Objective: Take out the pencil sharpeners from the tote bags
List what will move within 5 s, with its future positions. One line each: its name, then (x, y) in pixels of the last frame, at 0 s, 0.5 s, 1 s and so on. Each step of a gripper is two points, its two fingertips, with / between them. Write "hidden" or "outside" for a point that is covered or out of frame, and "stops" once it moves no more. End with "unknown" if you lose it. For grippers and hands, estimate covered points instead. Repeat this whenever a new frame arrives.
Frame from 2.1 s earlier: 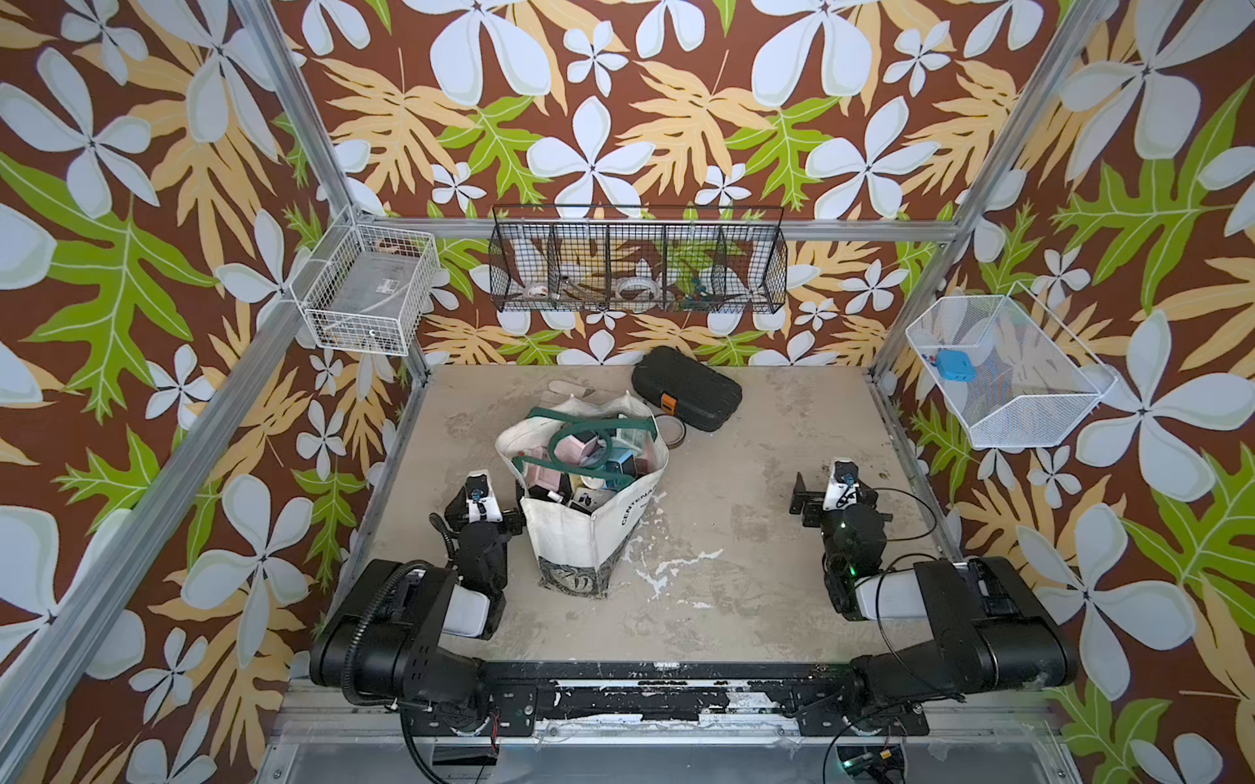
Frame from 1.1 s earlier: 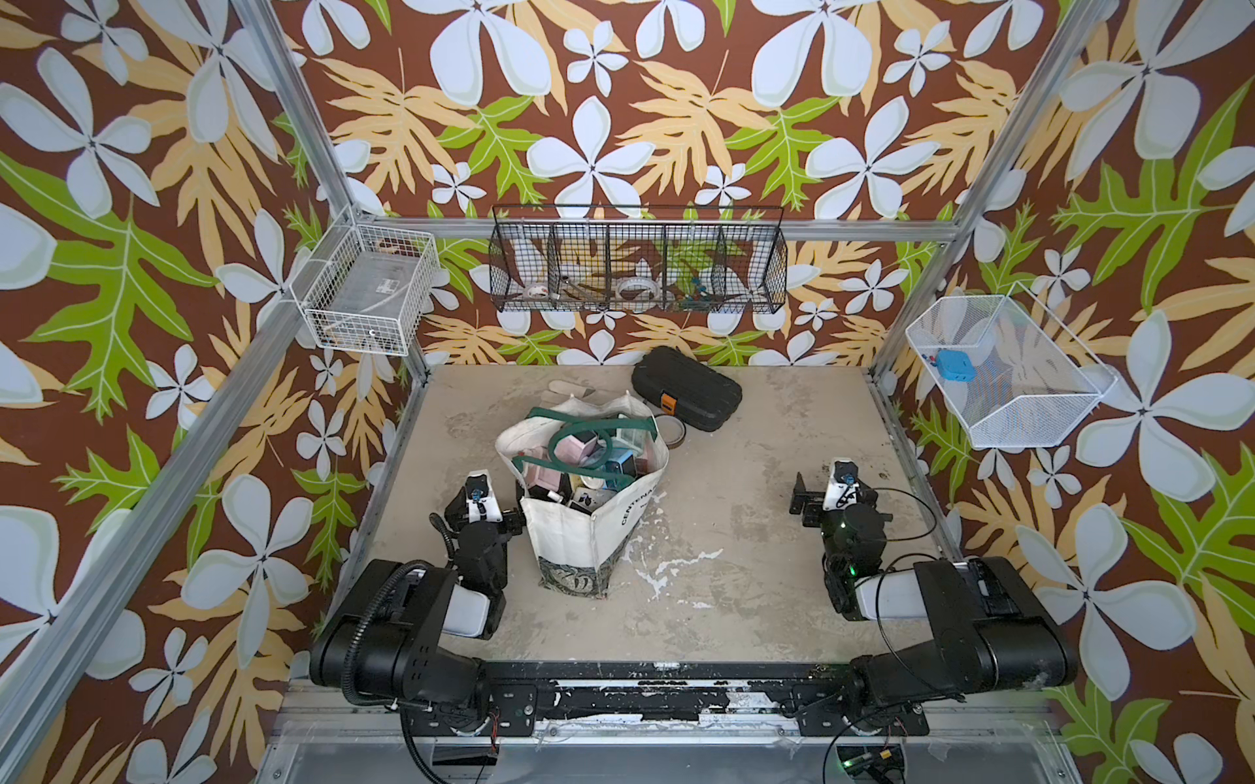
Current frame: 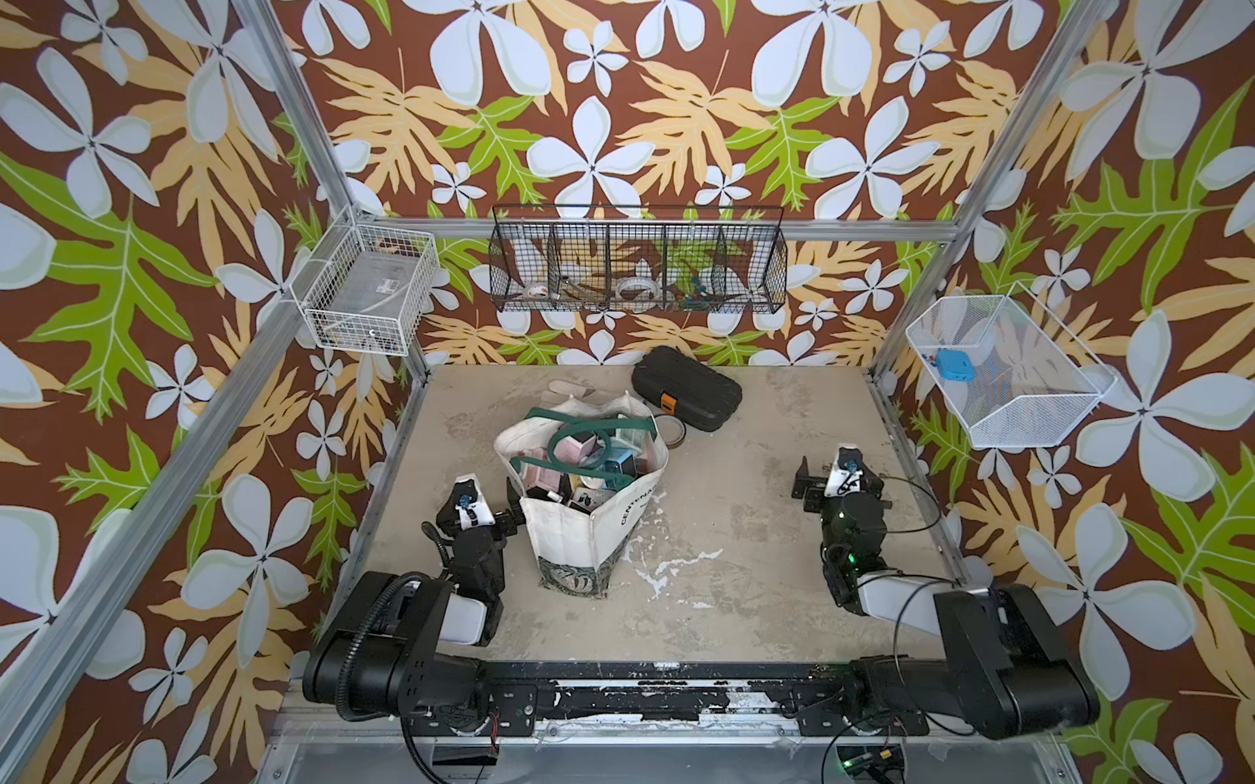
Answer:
left gripper: (424, 523)/(510, 484) (424, 487)/(484, 450) (431, 443)/(478, 416) (446, 416)/(484, 411) (463, 433)/(490, 453) (475, 431)/(498, 459) (490, 437)/(508, 465) (500, 441)/(516, 465) (510, 431)/(524, 463) (508, 451)/(516, 470) (506, 456)/(510, 464)
right gripper: (804, 457)/(876, 472) (814, 430)/(874, 450) (818, 416)/(871, 435) (741, 422)/(778, 425) (647, 439)/(663, 423) (657, 443)/(661, 435) (665, 453)/(667, 445) (667, 457)/(669, 449) (668, 458)/(670, 451) (667, 459)/(669, 451) (658, 474)/(660, 466)

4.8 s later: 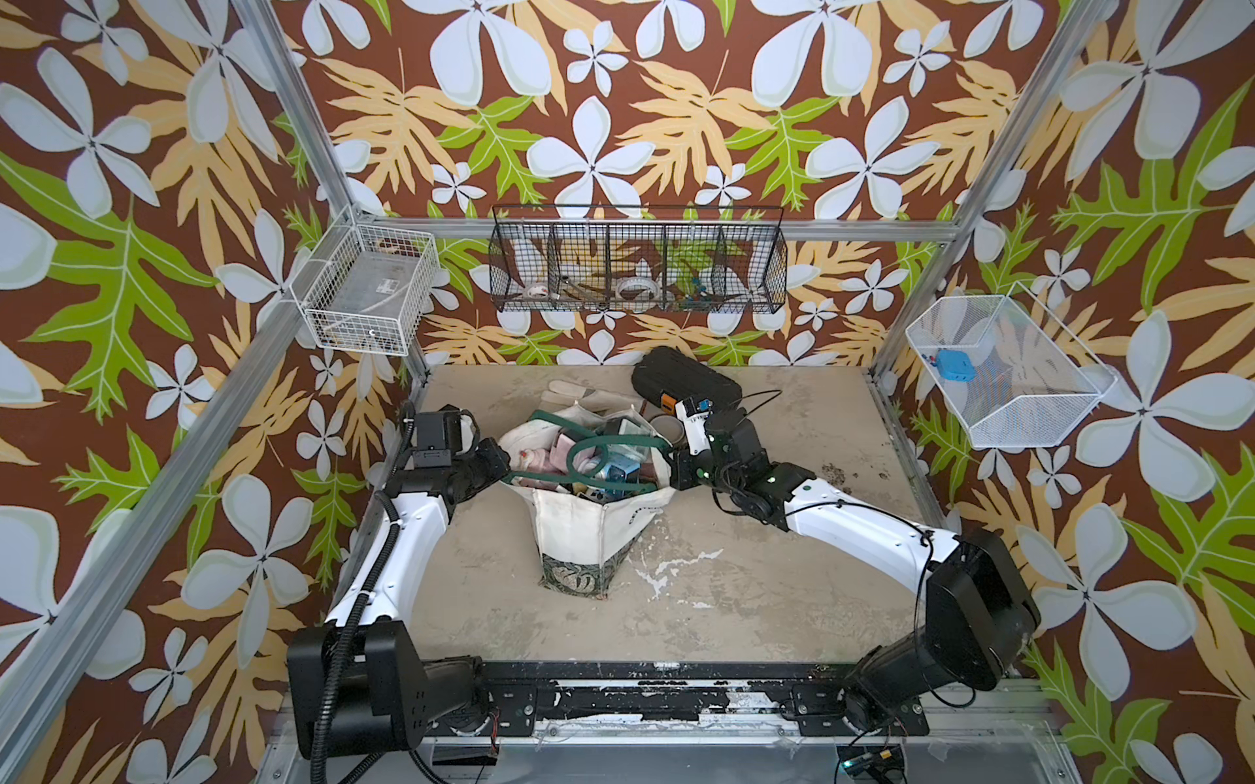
pink pencil sharpener: (602, 455) (584, 471) (577, 476) (577, 478) stops
light blue round pencil sharpener: (618, 468) (599, 495) (588, 508) (592, 516) (591, 518) (596, 529) stops
left gripper: (506, 466)/(510, 474) (506, 442)/(510, 449) stops
right gripper: (667, 459)/(669, 451) (645, 497)/(648, 489) (635, 512)/(643, 502) (623, 519)/(633, 493) (598, 491)/(604, 483) (654, 512)/(662, 501) (679, 551)/(715, 527) (622, 508)/(657, 484) (597, 483)/(629, 462) (582, 484)/(605, 462) (577, 486)/(587, 473)

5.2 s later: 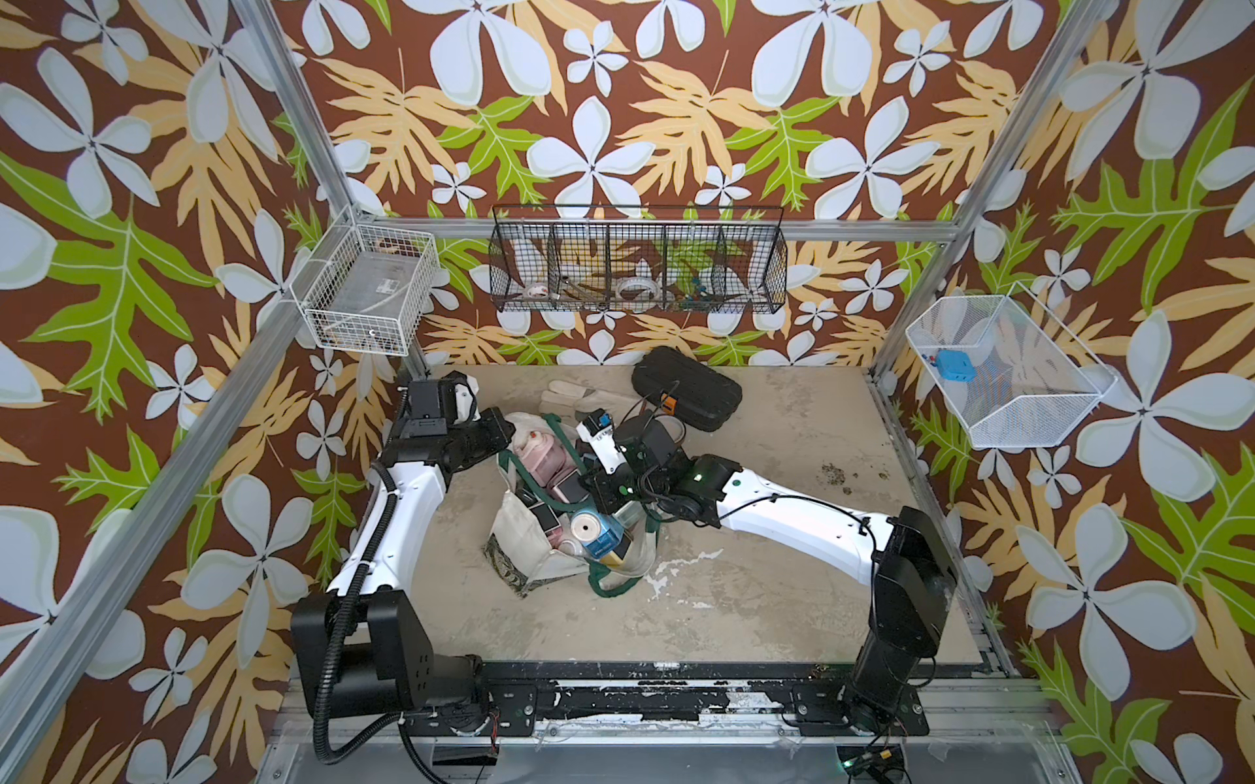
left gripper: (506, 439)/(510, 447) (488, 402)/(506, 425) (505, 411)/(522, 437) (525, 423)/(539, 451) (546, 434)/(556, 466) (549, 392)/(561, 416) (511, 385)/(529, 411) (519, 420)/(528, 444) (516, 439)/(520, 450) stops
right gripper: (577, 482)/(582, 476) (540, 420)/(546, 412) (537, 405)/(543, 398) (536, 394)/(542, 387) (535, 383)/(541, 377) (543, 384)/(551, 376) (581, 418)/(613, 401) (601, 434)/(635, 415) (607, 464)/(640, 444) (582, 506)/(612, 481) (572, 502)/(600, 478)

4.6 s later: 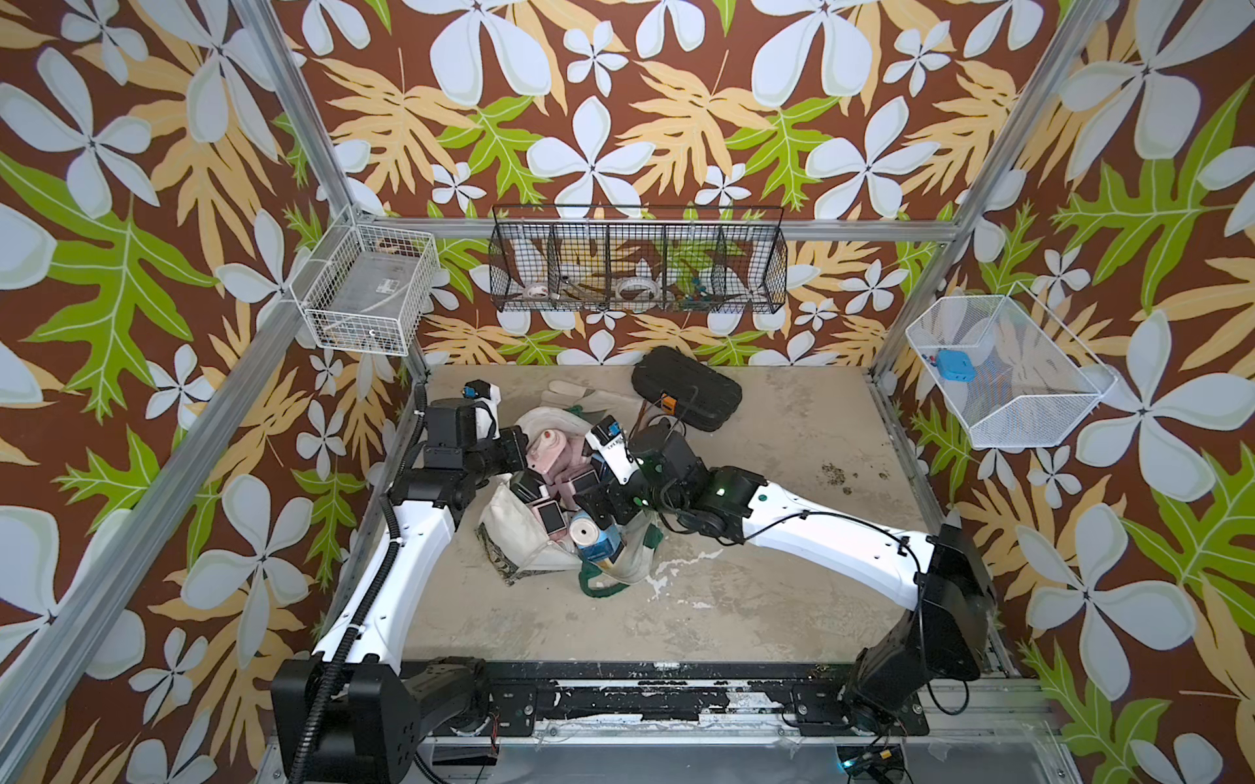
pink pencil sharpener: (582, 488) (584, 490) (586, 492) (594, 468) (706, 406) (710, 433) (705, 436) (702, 437) (702, 437) hidden hidden
right gripper: (573, 502)/(602, 476) (572, 502)/(599, 479) (571, 502)/(596, 482) (580, 476)/(606, 457) (692, 410)/(718, 398) (700, 437)/(722, 431) (692, 439)/(718, 435) (688, 439)/(716, 437) (684, 436)/(721, 434) (661, 450)/(698, 442) (616, 488)/(647, 470)

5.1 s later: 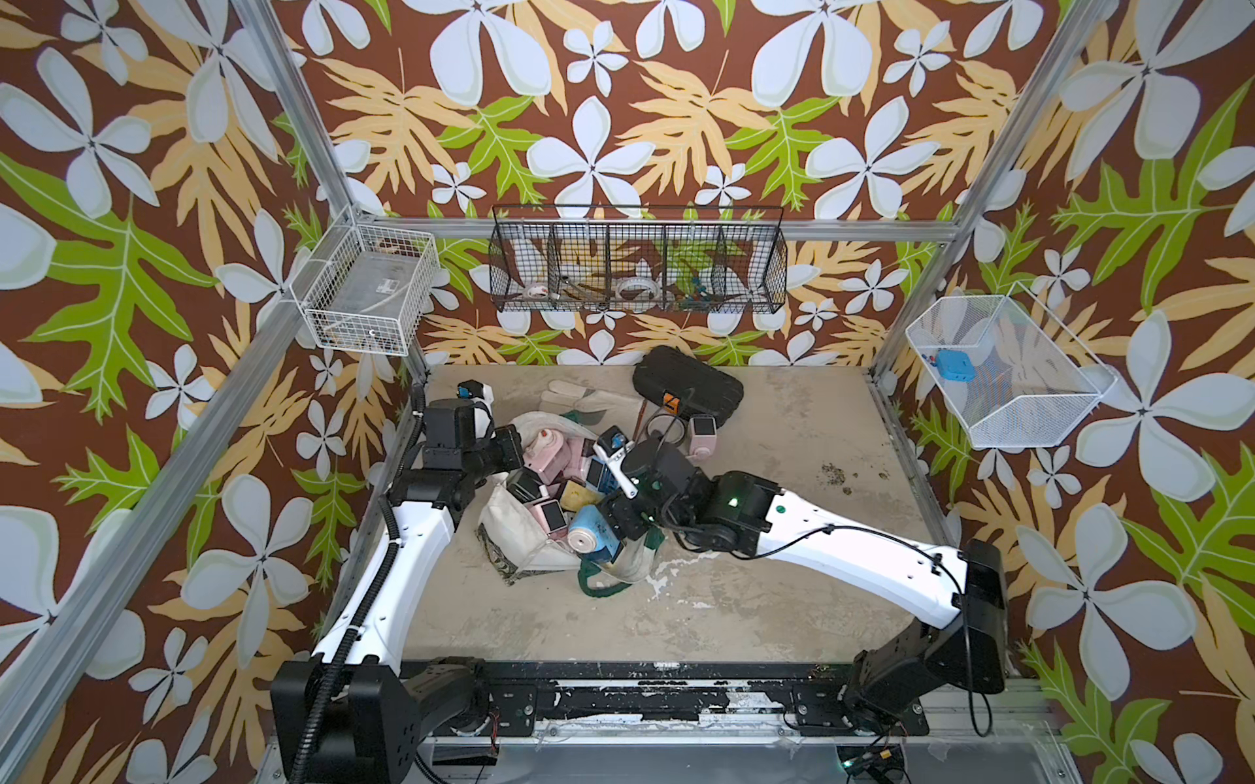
light blue round pencil sharpener: (594, 535) hidden hidden hidden hidden hidden hidden (709, 459) (749, 445) stops
right gripper: (596, 512)/(625, 492) (563, 535)/(598, 514) (567, 540)/(602, 517) (571, 545)/(606, 520) (575, 545)/(608, 522) (594, 529)/(627, 511) (640, 495)/(675, 479) (692, 467)/(728, 458) (734, 450)/(766, 449) (735, 441)/(765, 441) (729, 441)/(759, 441)

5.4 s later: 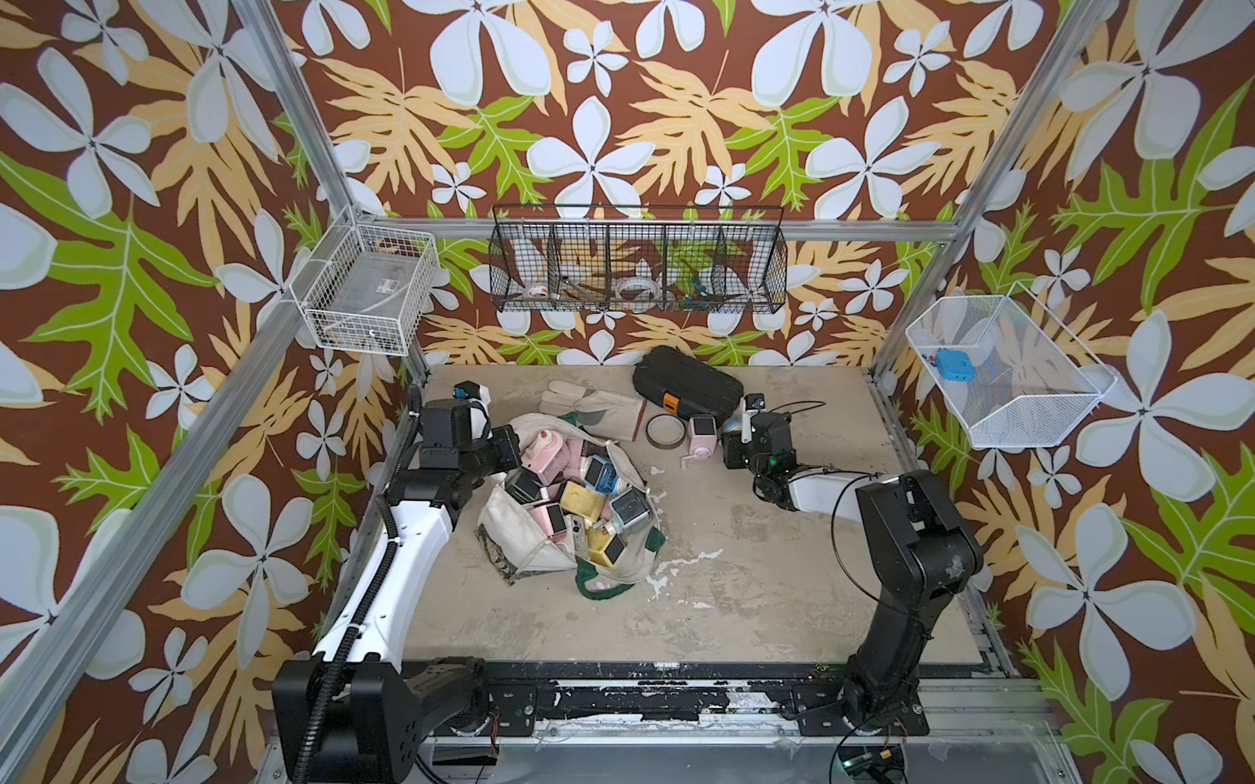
right gripper: (724, 441)/(755, 441) (722, 441)/(759, 441) (720, 441)/(765, 441) (704, 430)/(751, 429) (689, 420)/(738, 416) (651, 458)/(693, 448) (606, 508)/(639, 490) (600, 504)/(633, 488) (589, 522)/(624, 504) stops

